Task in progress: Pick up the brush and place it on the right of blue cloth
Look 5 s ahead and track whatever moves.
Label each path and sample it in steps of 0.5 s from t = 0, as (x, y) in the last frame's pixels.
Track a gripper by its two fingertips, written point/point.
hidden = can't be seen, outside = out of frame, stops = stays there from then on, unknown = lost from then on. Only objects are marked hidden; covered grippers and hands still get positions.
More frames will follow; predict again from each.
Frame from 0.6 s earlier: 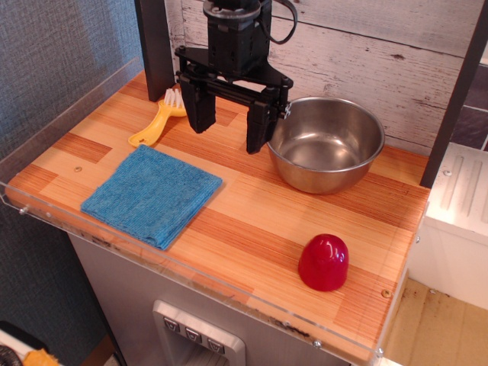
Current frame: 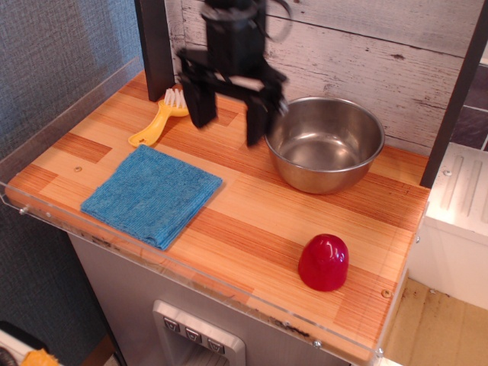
yellow brush with white bristles: (162, 117) (162, 117) (162, 117) (162, 117) (162, 116) (163, 105) (163, 57) (213, 80) (238, 146) (257, 202) (249, 214)
black robot gripper: (203, 124)/(254, 145) (174, 113)/(220, 131) (146, 101)/(185, 117) (135, 116)/(174, 131) (143, 122)/(172, 131) (151, 115)/(170, 120) (149, 71)/(172, 74) (196, 93)/(223, 98) (221, 161)/(249, 168) (240, 218)/(268, 227) (234, 228)/(260, 237)

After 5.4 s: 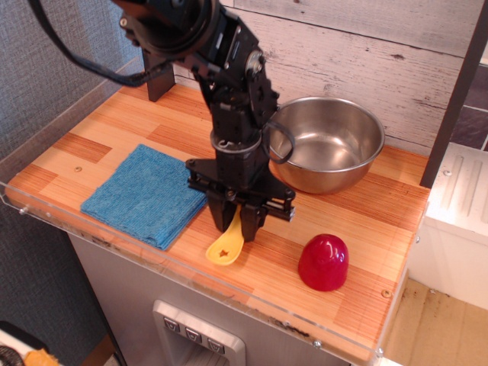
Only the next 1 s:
black robot gripper: (223, 230)/(249, 240) (212, 219)/(259, 237) (204, 125)/(257, 145)

